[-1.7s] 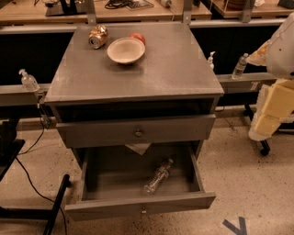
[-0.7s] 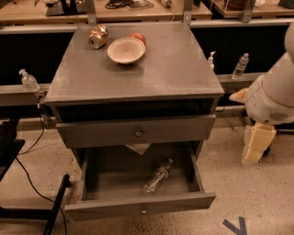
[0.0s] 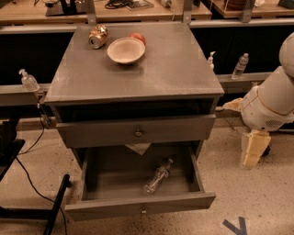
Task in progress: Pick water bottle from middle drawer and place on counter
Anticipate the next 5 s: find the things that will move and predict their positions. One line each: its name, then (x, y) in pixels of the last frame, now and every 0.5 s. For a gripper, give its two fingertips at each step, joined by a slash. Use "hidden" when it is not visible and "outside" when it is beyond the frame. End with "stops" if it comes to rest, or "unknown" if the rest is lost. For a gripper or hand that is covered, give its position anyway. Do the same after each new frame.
white gripper with yellow fingers: (224, 106)/(247, 167) (213, 129)/(259, 179) (208, 140)/(267, 184) (208, 144)/(261, 195) (200, 147)/(251, 199) (188, 149)/(237, 198) (177, 151)/(224, 197) (174, 151)/(220, 196) (167, 152)/(211, 192) (156, 154)/(197, 187) (146, 157)/(184, 183)

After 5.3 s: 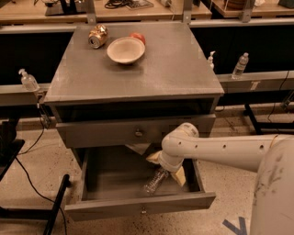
clear plastic water bottle: (158, 177) (158, 177) (159, 177) (157, 175) (163, 171) (172, 166) (181, 161) (207, 156) (213, 135) (213, 105) (211, 86)
white gripper with yellow fingers: (147, 159)/(182, 185) (142, 162)/(175, 187) (144, 169)/(167, 186) (144, 173)/(162, 185) (151, 169)/(165, 181) (161, 161)/(172, 176) (172, 153)/(180, 170) (198, 146)/(207, 167) (203, 124)/(212, 145) (202, 94)/(214, 115) (198, 76)/(213, 98)

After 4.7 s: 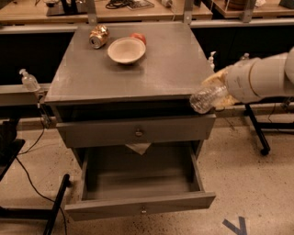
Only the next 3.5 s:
clear plastic water bottle: (214, 94) (209, 82) (198, 72) (185, 65) (175, 62) (174, 60) (161, 65) (146, 72)
white gripper with yellow fingers: (202, 84)/(216, 106) (196, 72)/(212, 93) (185, 63)/(200, 84) (173, 57)/(187, 77) (164, 55)/(177, 74) (163, 50)/(175, 71) (158, 39)/(180, 77) (155, 31)/(187, 84)

